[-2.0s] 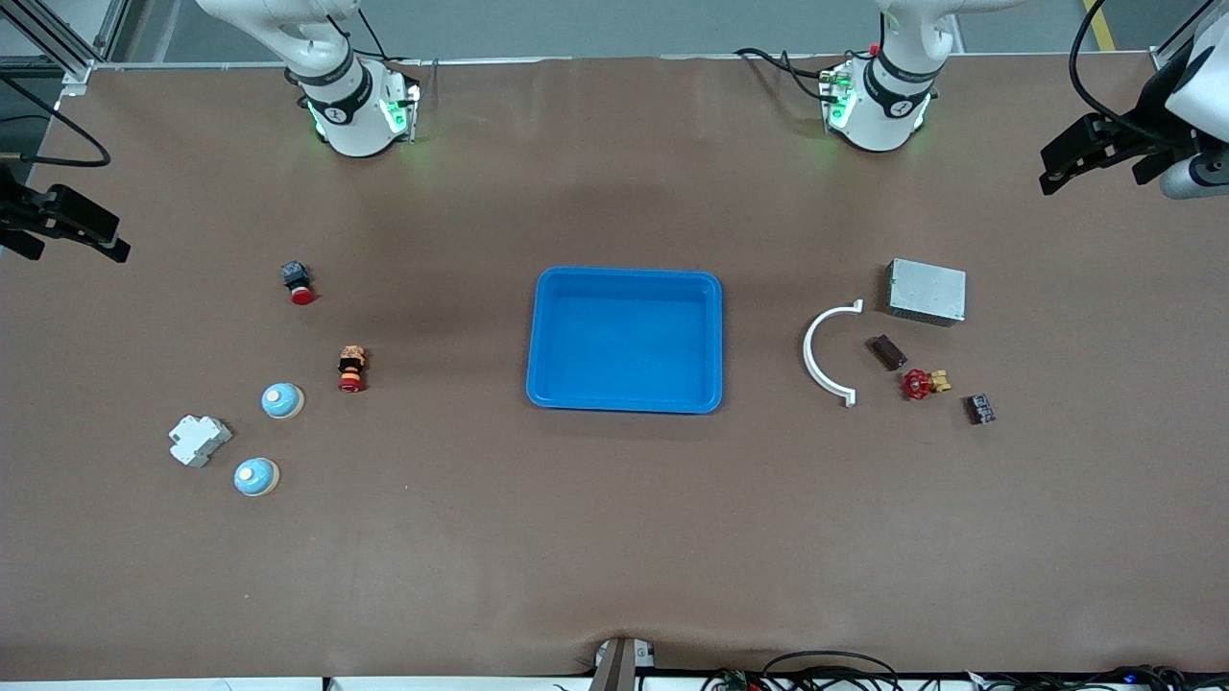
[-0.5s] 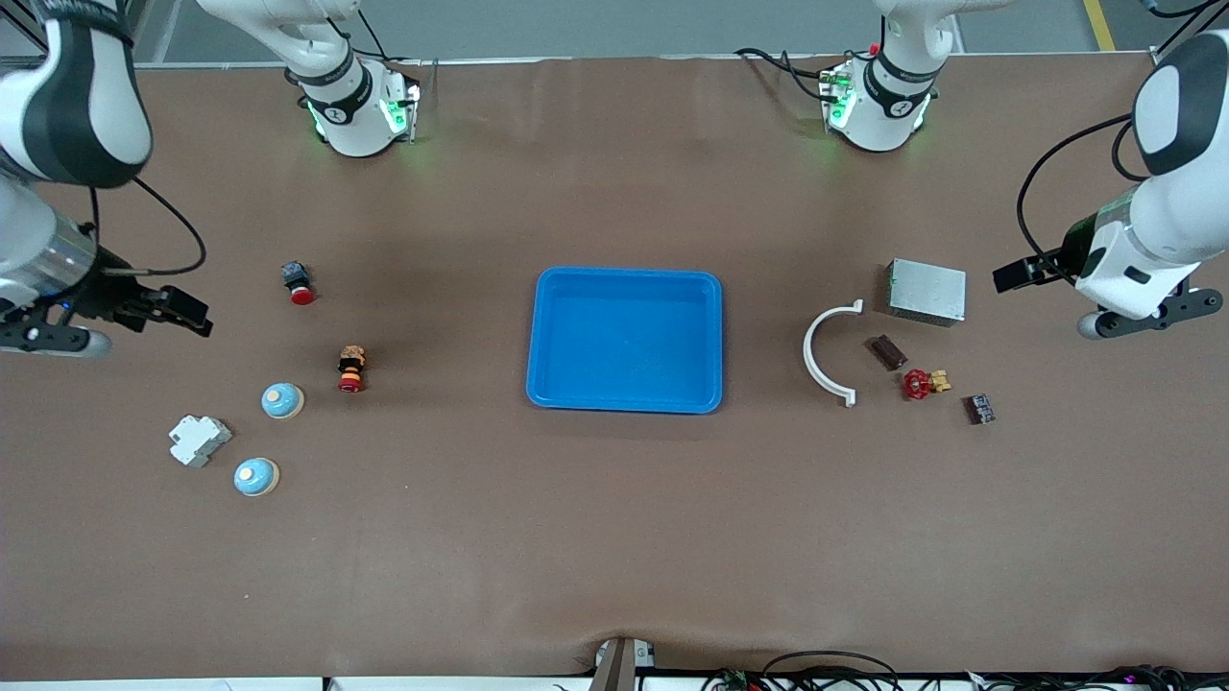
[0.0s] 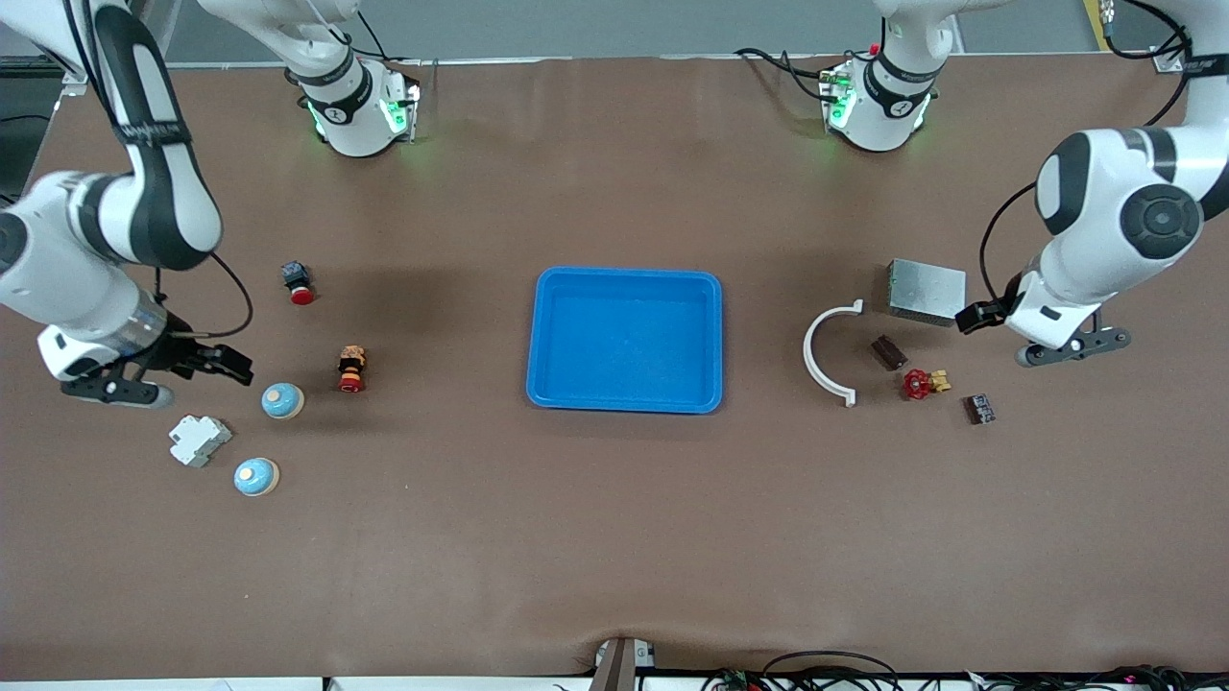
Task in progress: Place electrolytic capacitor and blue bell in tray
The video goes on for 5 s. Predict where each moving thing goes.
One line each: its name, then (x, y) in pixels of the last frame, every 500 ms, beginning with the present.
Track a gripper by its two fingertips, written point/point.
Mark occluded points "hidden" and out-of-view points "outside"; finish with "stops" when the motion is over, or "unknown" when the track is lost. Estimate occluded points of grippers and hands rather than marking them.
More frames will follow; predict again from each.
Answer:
light blue bell: (282, 399) (282, 399) (282, 399) (286, 397) (289, 394) (359, 365) (450, 329) (523, 299) (555, 299) (581, 314) (587, 318)
black electrolytic capacitor: (979, 409) (979, 409) (979, 409) (979, 409) (979, 409) (914, 391) (827, 368) (738, 342) (683, 314) (674, 304) (681, 299)
robot's left gripper: (968, 330)/(1025, 317) (965, 374)/(1013, 364) (966, 396)/(1005, 387) (969, 411)/(1002, 403) (975, 418)/(992, 414) (939, 405)/(956, 401) (832, 380)/(847, 372) (737, 352)/(751, 341) (686, 320)/(698, 308) (678, 305)/(690, 293) (688, 328)/(714, 292)
robot's right gripper: (195, 376)/(248, 382) (241, 405)/(289, 410) (252, 404)/(298, 409) (258, 401)/(305, 405) (276, 392)/(308, 398) (318, 363)/(353, 374) (436, 320)/(469, 336) (513, 289)/(543, 308) (546, 286)/(572, 307) (575, 301)/(599, 323) (583, 312)/(606, 335)

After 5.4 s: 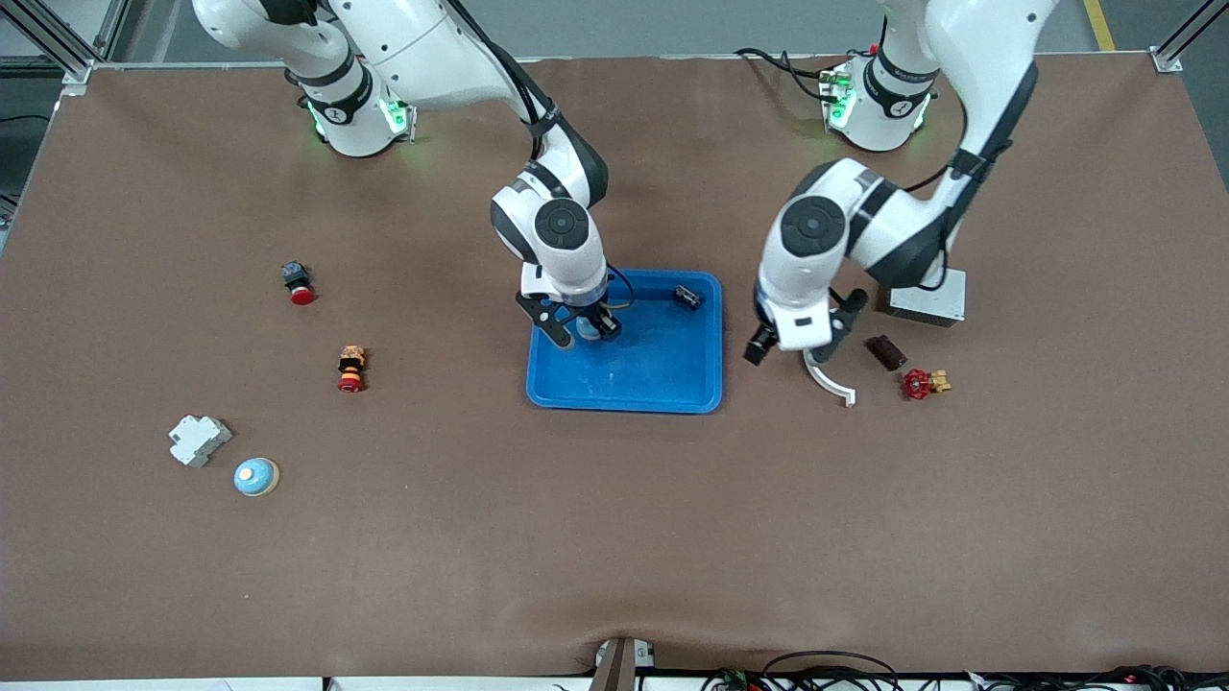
dark brown electrolytic capacitor: (887, 351) hidden (887, 351) (886, 357) (870, 360) (850, 360) (815, 359) (756, 348) (706, 356) (691, 364) (687, 364)
robot's left gripper: (762, 356)/(790, 315) (850, 366)/(880, 326) (892, 370)/(920, 336) (884, 368)/(908, 340) (886, 371)/(896, 359) (867, 374)/(877, 362) (824, 355)/(834, 342) (758, 342)/(767, 328) (705, 355)/(711, 340) (690, 366)/(695, 351) (687, 368)/(691, 353)
robot's right gripper: (584, 311)/(606, 334) (578, 306)/(609, 337) (576, 297)/(610, 331) (477, 290)/(525, 326) (332, 344)/(389, 370) (238, 379)/(298, 396) (186, 407)/(242, 417) (186, 425)/(237, 436) (215, 445)/(264, 454) (218, 457)/(267, 466) (223, 466)/(271, 474)

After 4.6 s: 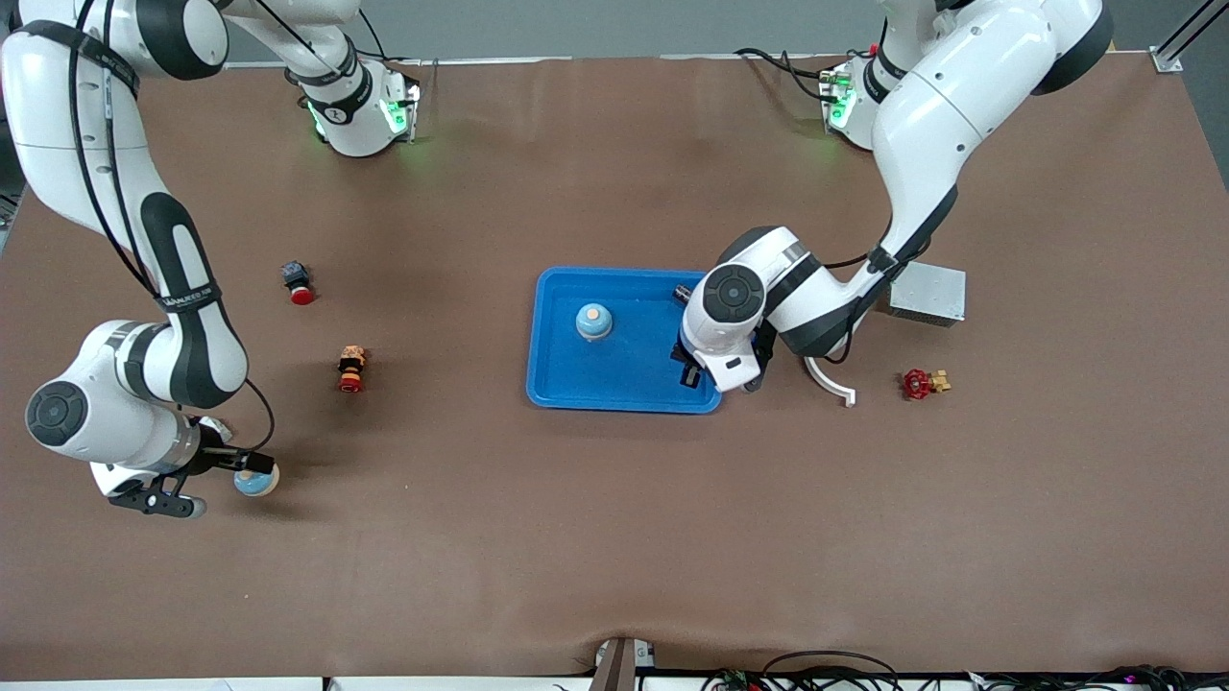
light blue bell: (255, 476) (255, 476) (255, 476) (255, 476) (259, 476) (267, 475) (341, 457) (452, 431) (534, 391) (570, 370) (581, 368)
robot's left gripper: (691, 367)/(695, 352) (686, 369)/(690, 354) (691, 372)/(695, 357) (688, 372)/(692, 357) (688, 387)/(699, 349) (688, 407)/(700, 359) (699, 407)/(716, 357) (753, 389)/(791, 344) (883, 351)/(942, 314) (962, 327)/(1040, 305) (996, 319)/(1079, 302)
robot's right gripper: (219, 459)/(267, 468) (224, 468)/(272, 477) (231, 475)/(279, 483) (230, 475)/(278, 484) (238, 479)/(271, 485) (247, 475)/(278, 482) (323, 457)/(353, 472) (436, 426)/(463, 447) (523, 378)/(550, 401) (556, 354)/(581, 378) (567, 356)/(590, 379)

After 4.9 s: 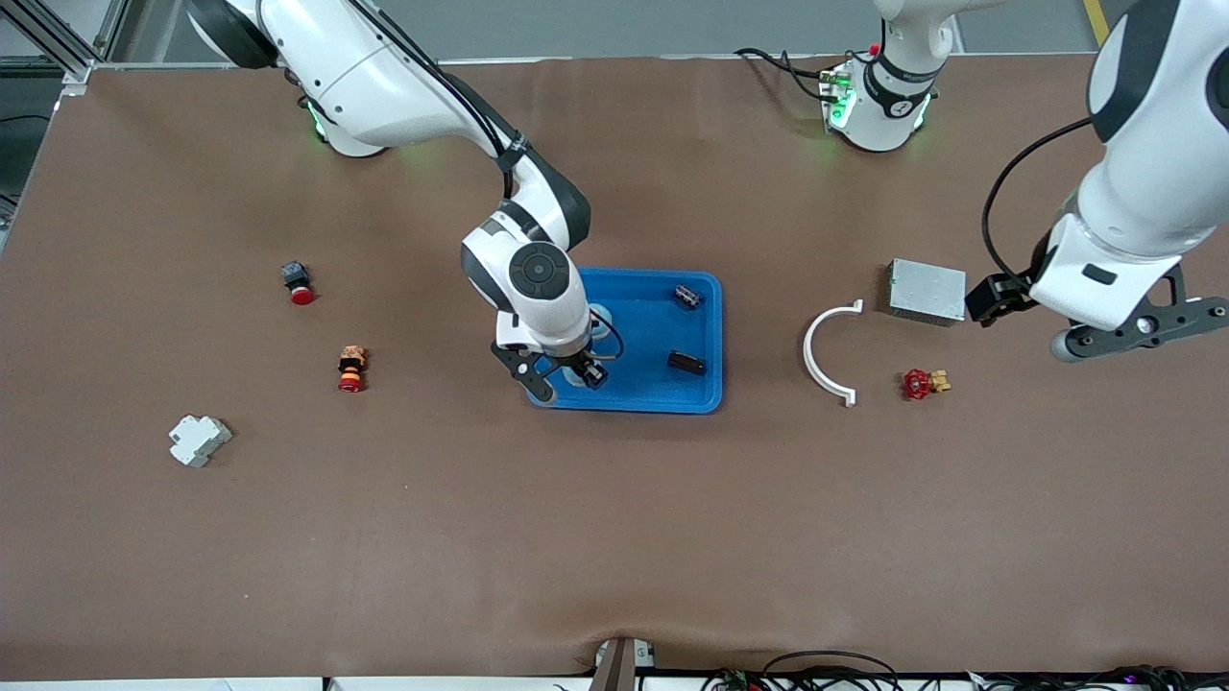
robot's left gripper: (986, 320)/(1067, 300) (1035, 300)/(1122, 292) (1039, 243)/(1120, 236) (1024, 211)/(1105, 204) (1015, 208)/(1097, 203) (1013, 208)/(1095, 203) (1014, 208)/(1096, 203) (1018, 206)/(1100, 200) (1019, 211)/(1101, 206) (1006, 222)/(1086, 211) (1014, 221)/(1093, 208)
robot's right gripper: (566, 357)/(590, 380) (571, 354)/(594, 377) (574, 356)/(596, 378) (566, 354)/(598, 386) (566, 354)/(598, 388) (565, 354)/(598, 388) (535, 340)/(573, 377) (413, 359)/(466, 385) (267, 358)/(334, 371) (167, 337)/(242, 342) (129, 316)/(206, 321)

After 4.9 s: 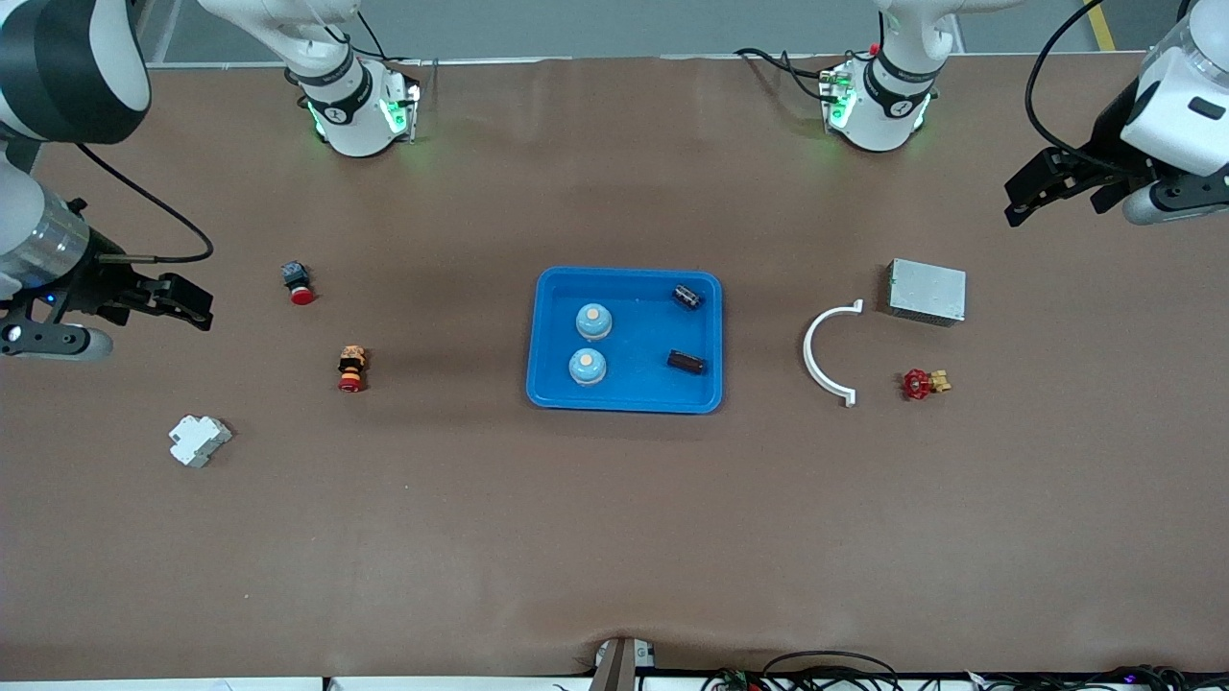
robot's right gripper: (129, 318)/(205, 323) (138, 297)/(213, 300) (159, 287)/(231, 288) (185, 286)/(258, 284) (195, 287)/(269, 284) (179, 277)/(254, 274) (151, 256)/(230, 253) (136, 240)/(218, 235) (139, 227)/(220, 223) (137, 227)/(218, 224) (141, 238)/(221, 235)

